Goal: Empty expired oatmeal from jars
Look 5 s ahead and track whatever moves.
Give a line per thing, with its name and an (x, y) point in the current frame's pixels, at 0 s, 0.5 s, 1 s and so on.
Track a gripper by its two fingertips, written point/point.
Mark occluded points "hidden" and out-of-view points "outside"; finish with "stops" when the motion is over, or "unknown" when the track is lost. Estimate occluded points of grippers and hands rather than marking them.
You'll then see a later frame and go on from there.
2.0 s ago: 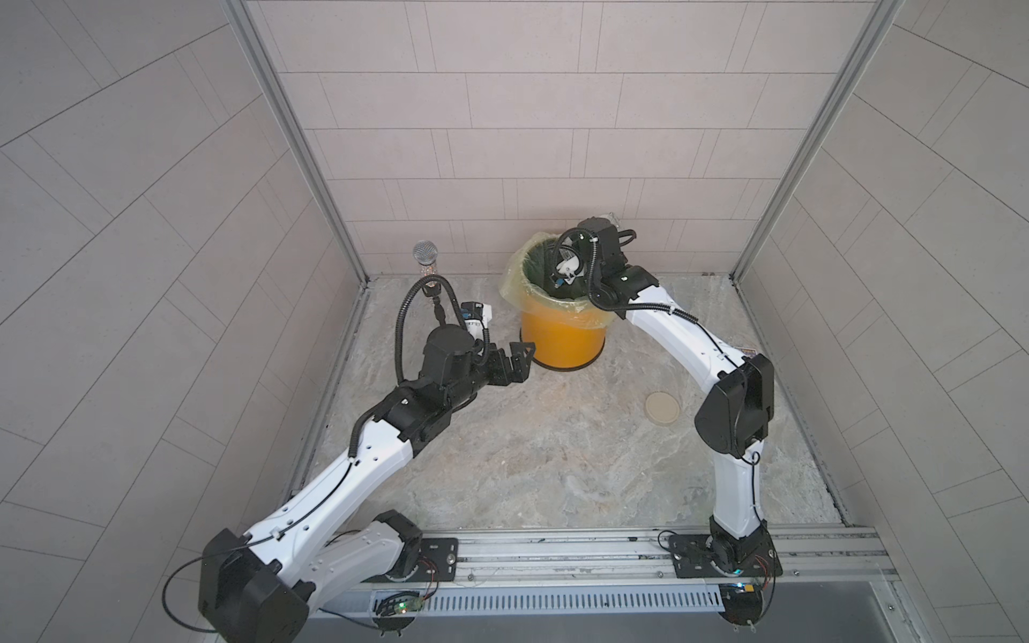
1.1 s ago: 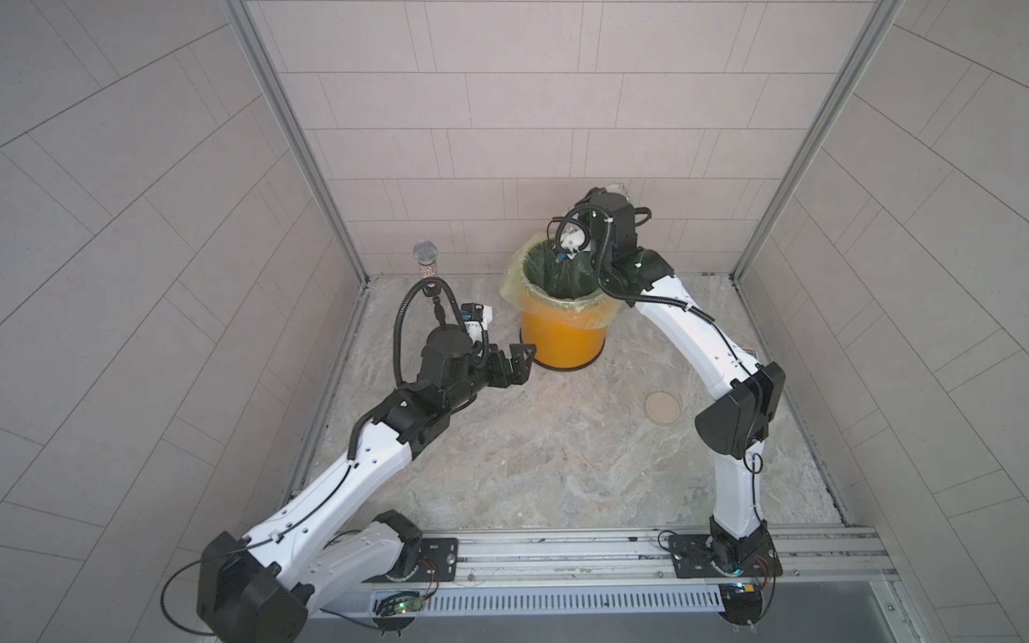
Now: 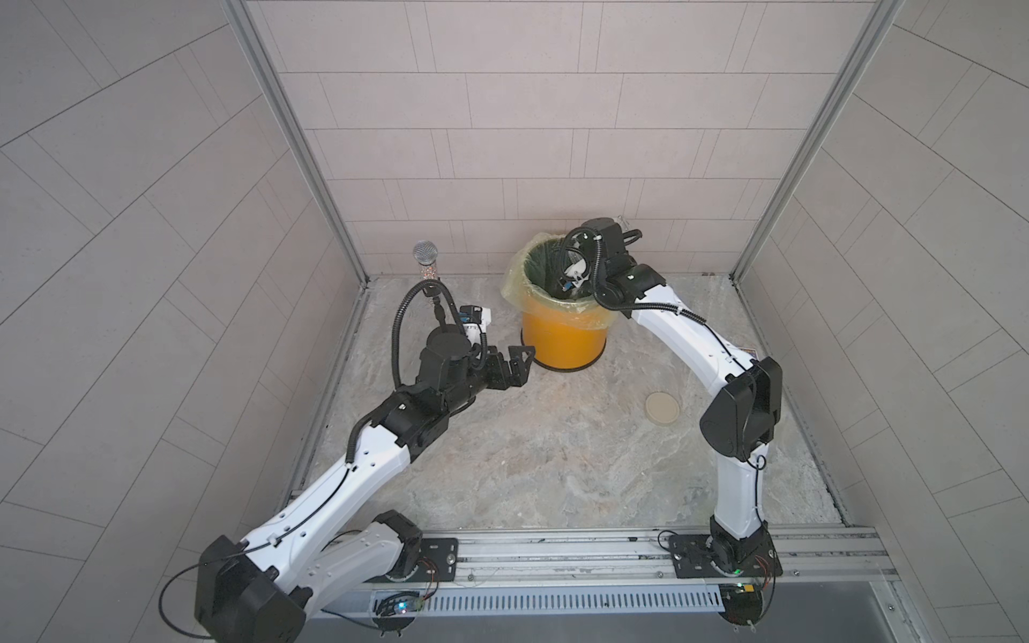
right gripper: (595, 228)/(616, 241) (601, 227)/(621, 243) (598, 228)/(616, 246) (600, 226)/(619, 249) (605, 223)/(624, 250) (604, 222)/(622, 248) (600, 226)/(620, 254) (599, 223)/(616, 248) (608, 221)/(619, 248) (615, 219)/(612, 250) (627, 219)/(608, 252)

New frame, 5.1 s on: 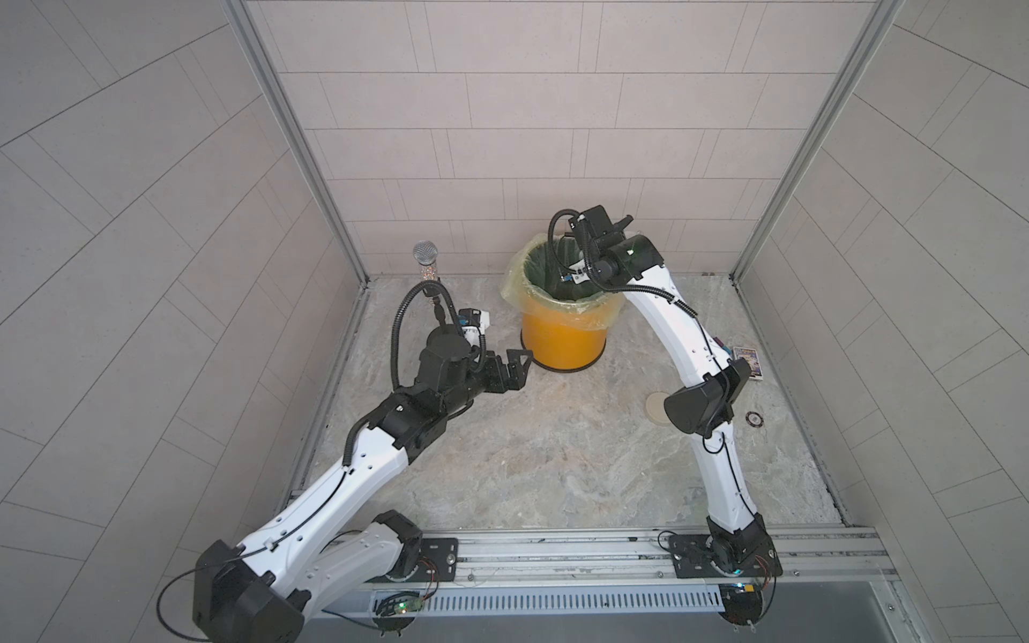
clear glass jar: hidden hidden hidden (626, 283) (632, 341) (615, 383) (594, 393) (583, 392) (572, 391) (561, 391) (549, 391)
left gripper: (531, 360)/(529, 350) (531, 362)/(529, 352) (531, 362)/(529, 352) (532, 361)/(530, 351) (538, 358)/(536, 349) (549, 364)/(547, 356) (559, 378)/(556, 369) (561, 382)/(559, 371) (564, 386)/(562, 372) (557, 393)/(557, 376) (547, 397)/(549, 379)
right gripper: (629, 219)/(608, 252) (635, 217)/(608, 254) (635, 230)/(612, 264) (639, 273)/(621, 297) (645, 333)/(629, 356) (628, 373)/(614, 397) (605, 382)/(593, 406) (593, 381)/(582, 405) (580, 380)/(571, 404) (570, 379)/(561, 403) (557, 379)/(549, 403)

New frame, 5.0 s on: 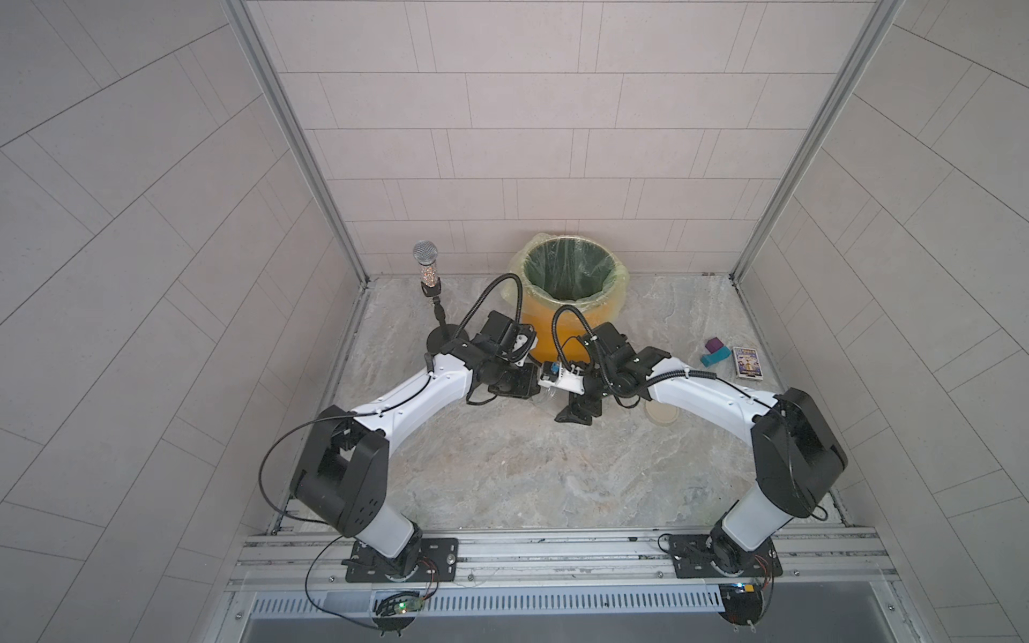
left gripper: (547, 397)/(548, 379) (547, 397)/(549, 380) (548, 394)/(550, 378) (553, 391)/(555, 375) (547, 391)/(548, 375) (546, 391)/(536, 377) (553, 386)/(530, 377) (557, 383)/(527, 375) (548, 373)/(519, 364) (479, 360)/(470, 351) (383, 384)/(405, 383)
right gripper: (556, 379)/(548, 403) (555, 377)/(547, 405) (558, 373)/(550, 403) (587, 365)/(576, 399) (608, 375)/(597, 410) (617, 376)/(606, 413) (619, 378)/(609, 416) (619, 378)/(609, 416) (627, 373)/(614, 409) (658, 364)/(639, 386) (684, 382)/(663, 383)

